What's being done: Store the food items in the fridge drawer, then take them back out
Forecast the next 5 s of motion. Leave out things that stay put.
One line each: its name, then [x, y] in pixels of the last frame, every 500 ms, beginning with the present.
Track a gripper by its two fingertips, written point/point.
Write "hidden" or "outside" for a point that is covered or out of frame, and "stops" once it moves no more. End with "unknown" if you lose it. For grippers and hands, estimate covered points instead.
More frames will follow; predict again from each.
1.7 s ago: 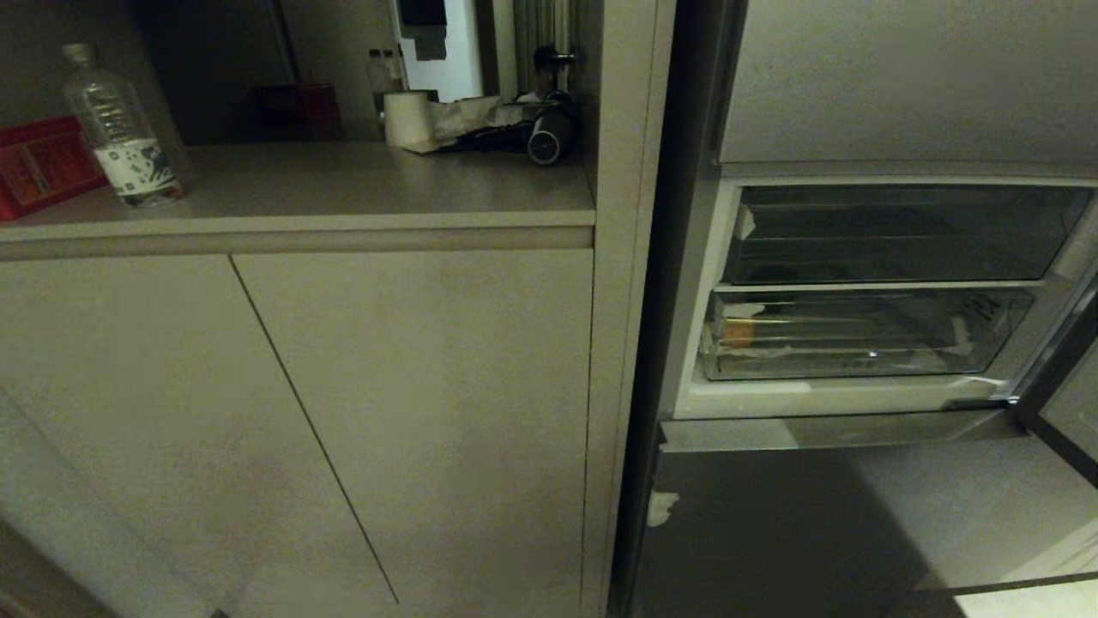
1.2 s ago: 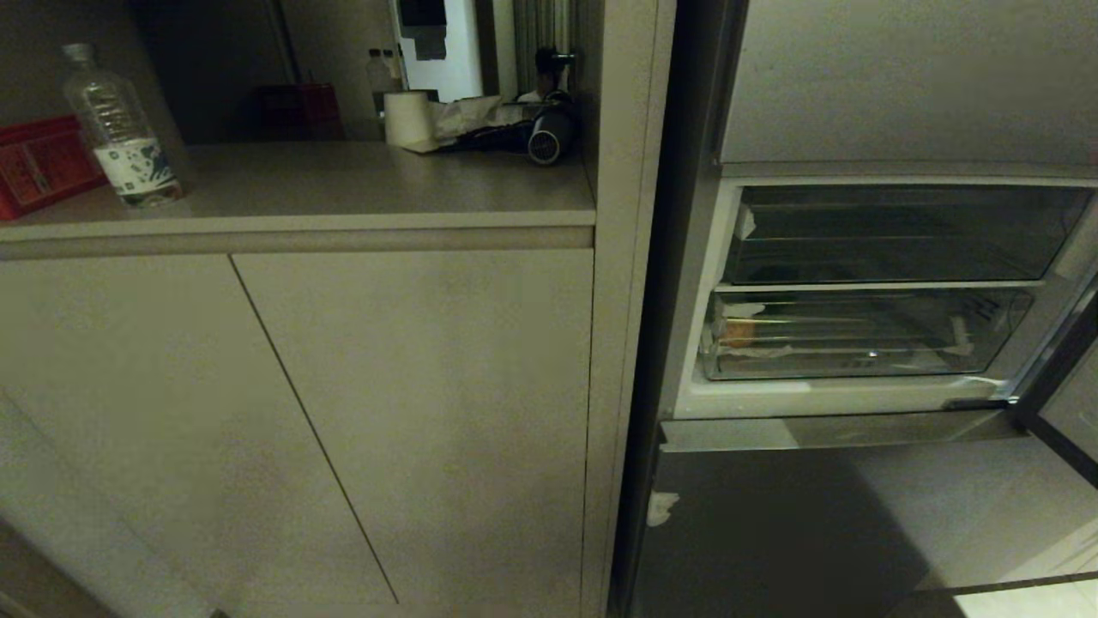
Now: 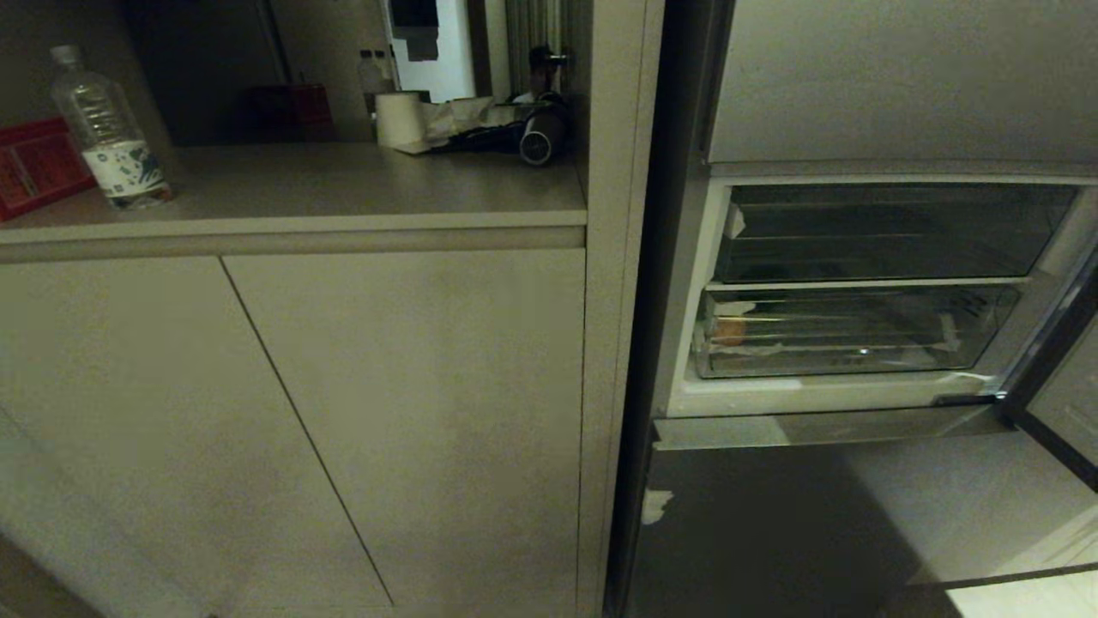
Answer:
silver middle fridge door: [1060, 388] [980, 330] [907, 323] [868, 316] stops
clear plastic fridge drawer: [849, 331] [676, 307] [547, 306] [486, 311] stops

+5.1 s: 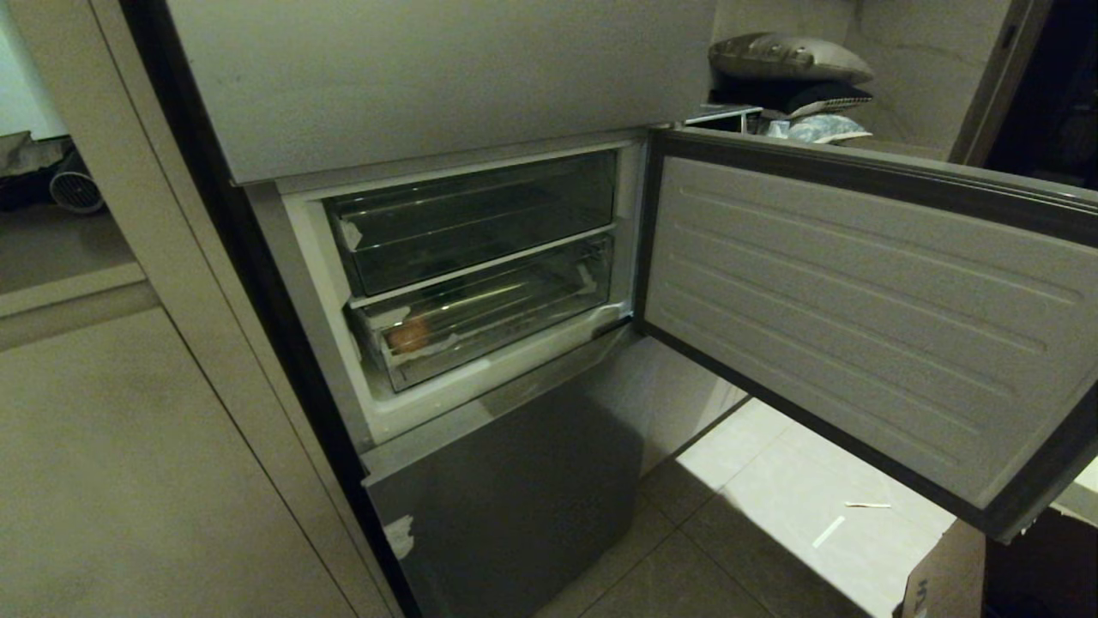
silver middle fridge door: [868, 316] [868, 316] [868, 316] [868, 320] [868, 324] [864, 337] [837, 362] [768, 372] [672, 368] [596, 358] [518, 337]
right gripper: outside outside outside outside outside outside outside outside [862, 322]/[859, 331] [704, 289]/[700, 298] [593, 263]/[589, 271]

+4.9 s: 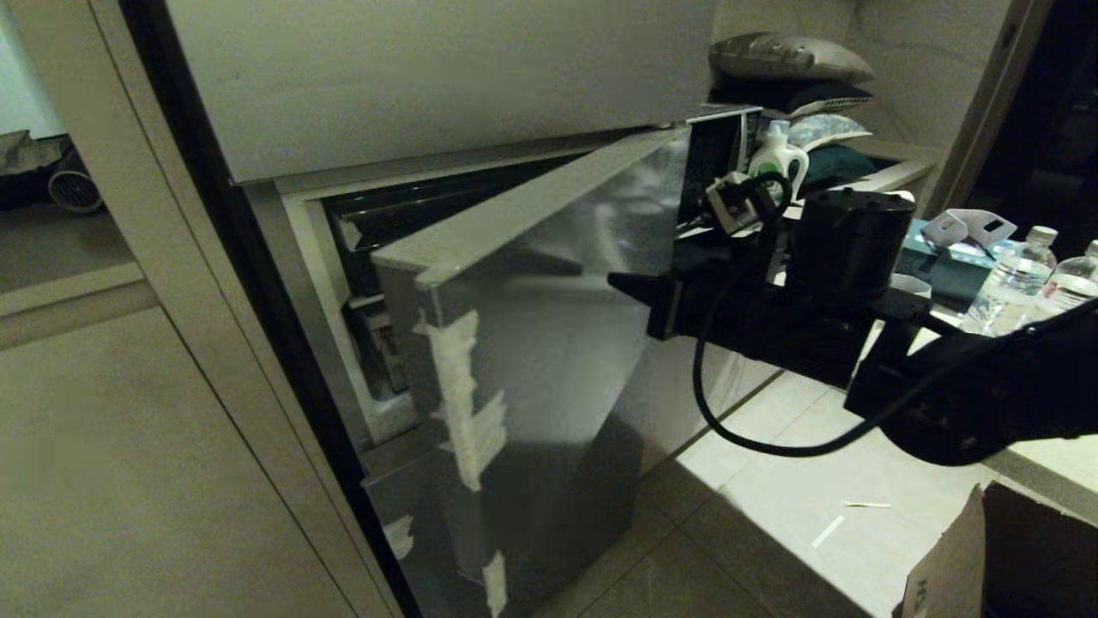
silver middle fridge door: [532, 352] [479, 296] stops
right gripper: [611, 275]/[607, 283] [543, 231]/[540, 238] [558, 267]/[554, 274] [631, 252]/[628, 261] outside outside outside outside outside outside outside

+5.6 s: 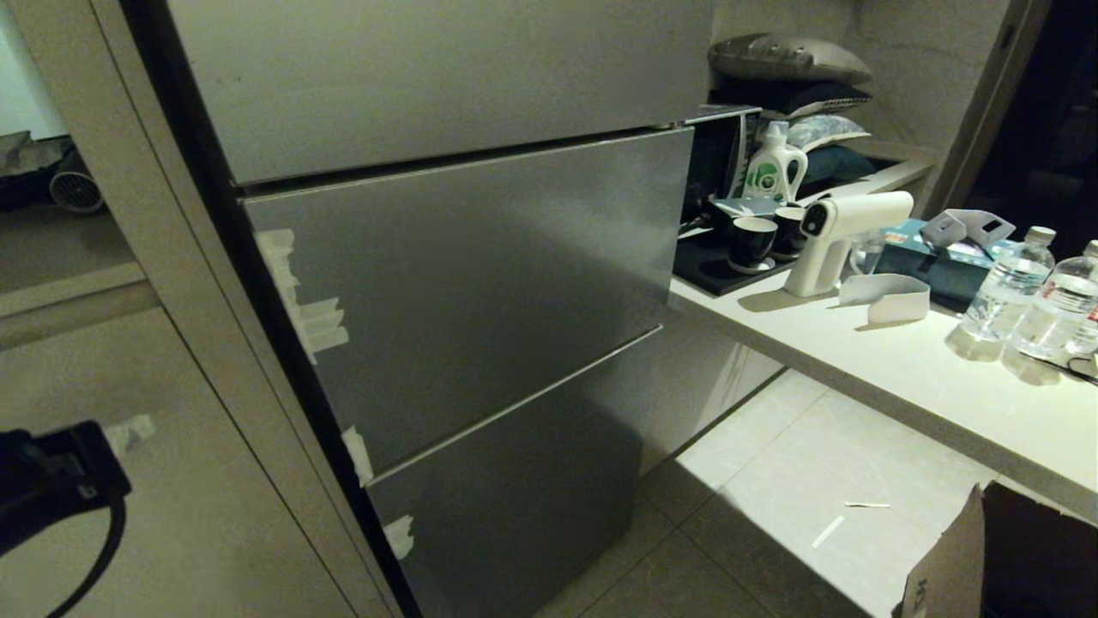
silver middle fridge door: [475, 292] [475, 292] [475, 292] [475, 292] [475, 292] [477, 296] [480, 302] [486, 312] [532, 338] [674, 364] [854, 353]
left gripper: [148, 417]/[153, 429] [201, 380]/[205, 391] [248, 347]/[251, 357] [271, 323]/[275, 331] [290, 319]/[293, 329] [300, 332]/[303, 343] [311, 348]/[314, 358] [330, 371]/[334, 382] [362, 411]/[367, 424] [346, 444]/[354, 458] [193, 471]/[201, 486]

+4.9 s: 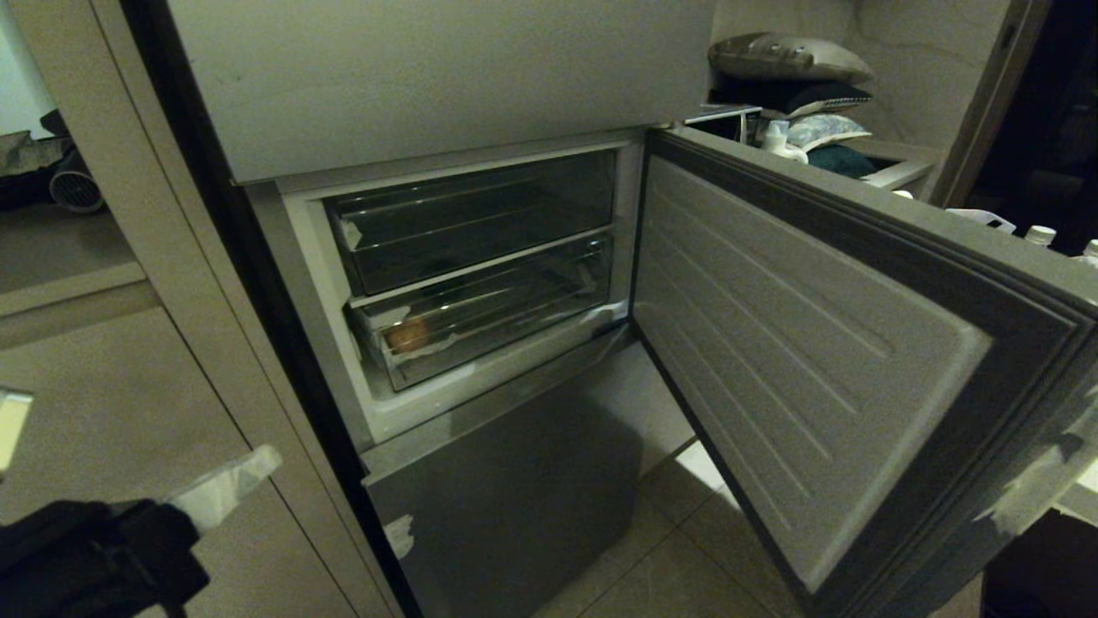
silver middle fridge door: [848, 364] [870, 325] [866, 312] [869, 320] [920, 325] [982, 330] [1038, 339] [1055, 370] [1071, 400] [1083, 421] [1083, 421]
clear plastic fridge drawer: [486, 311] [486, 311] [486, 311] [486, 311] [576, 313] [688, 317] [791, 320] [831, 328] [871, 336] [897, 342] [897, 342]
left gripper: [269, 450]/[278, 463] [2, 524]/[9, 541] outside outside outside outside outside outside outside outside outside
right gripper: outside outside outside outside outside outside outside outside outside [976, 485]/[971, 496] [893, 429]/[889, 440]

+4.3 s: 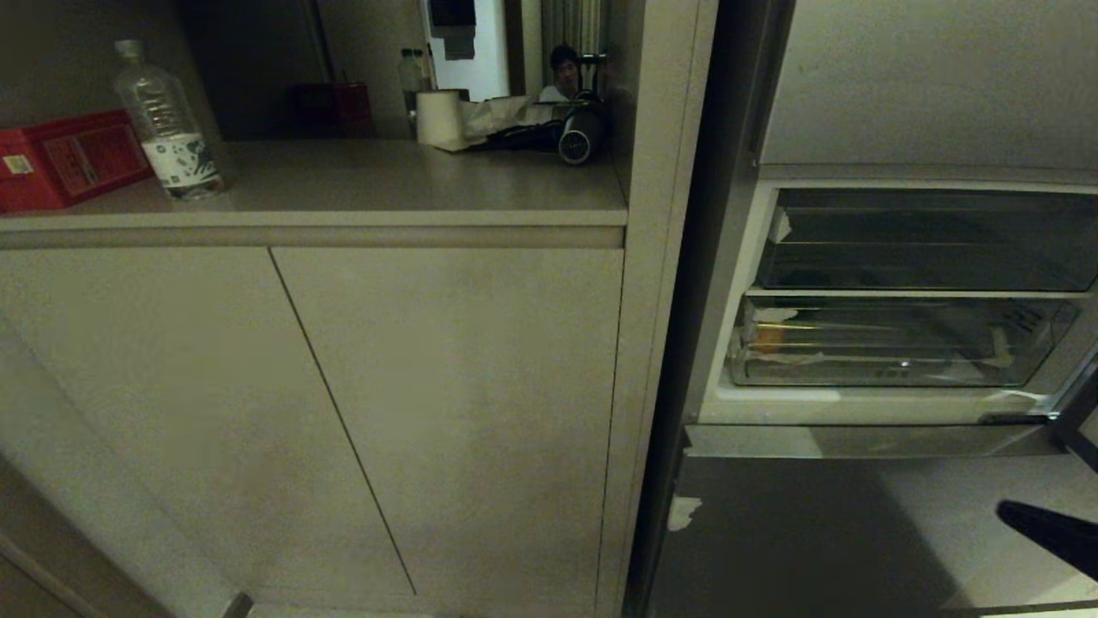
right gripper: [1004, 503]/[999, 515] [921, 448]/[916, 459] [838, 393]/[834, 402] [770, 347]/[766, 356] [757, 342]/[754, 350] [745, 336]/[742, 344] [734, 331]/[733, 338] [733, 331]/[731, 338] [733, 333]/[729, 342] [737, 331]/[734, 341] [752, 337]/[749, 347]

